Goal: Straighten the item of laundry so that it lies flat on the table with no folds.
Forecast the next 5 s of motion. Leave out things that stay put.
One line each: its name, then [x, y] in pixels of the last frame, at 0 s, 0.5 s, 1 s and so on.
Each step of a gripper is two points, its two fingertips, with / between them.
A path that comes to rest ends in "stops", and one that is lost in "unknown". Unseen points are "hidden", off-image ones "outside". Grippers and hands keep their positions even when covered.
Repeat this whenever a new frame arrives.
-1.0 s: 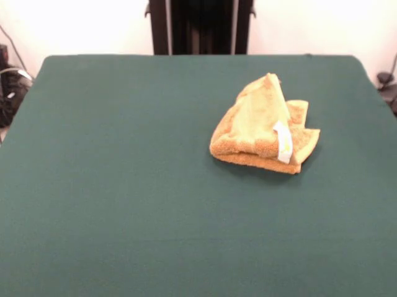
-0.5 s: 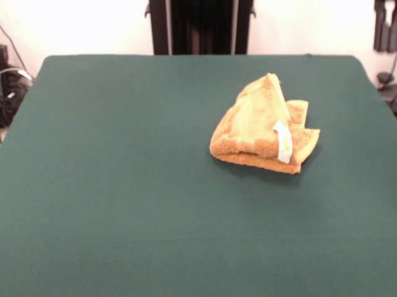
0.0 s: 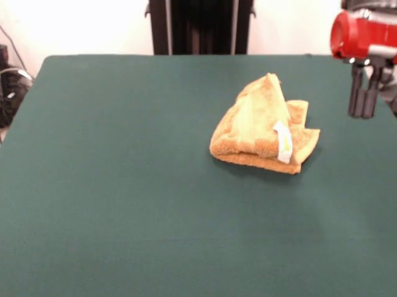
gripper: [367, 117]/[367, 117] [276, 130]/[276, 130] [220, 117]/[220, 117] [276, 129]/[276, 129] [327, 146]/[327, 146] [328, 145]/[328, 145] [312, 119]/[312, 119] [278, 101]/[278, 101] [259, 112]/[259, 112] [270, 124]/[270, 124] [294, 127]/[294, 127]

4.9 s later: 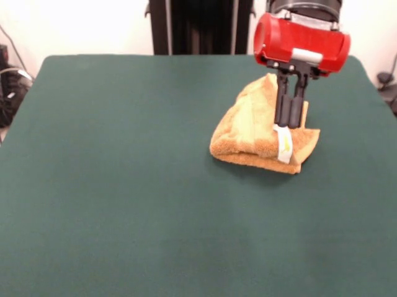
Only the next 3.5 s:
gripper: [290, 127]/[290, 127] [299, 127]/[299, 127] [301, 127]/[301, 127] [301, 127]/[301, 127] [318, 130]/[284, 124] [317, 131]/[283, 125] [297, 153]/[266, 147] [275, 177]/[247, 172]

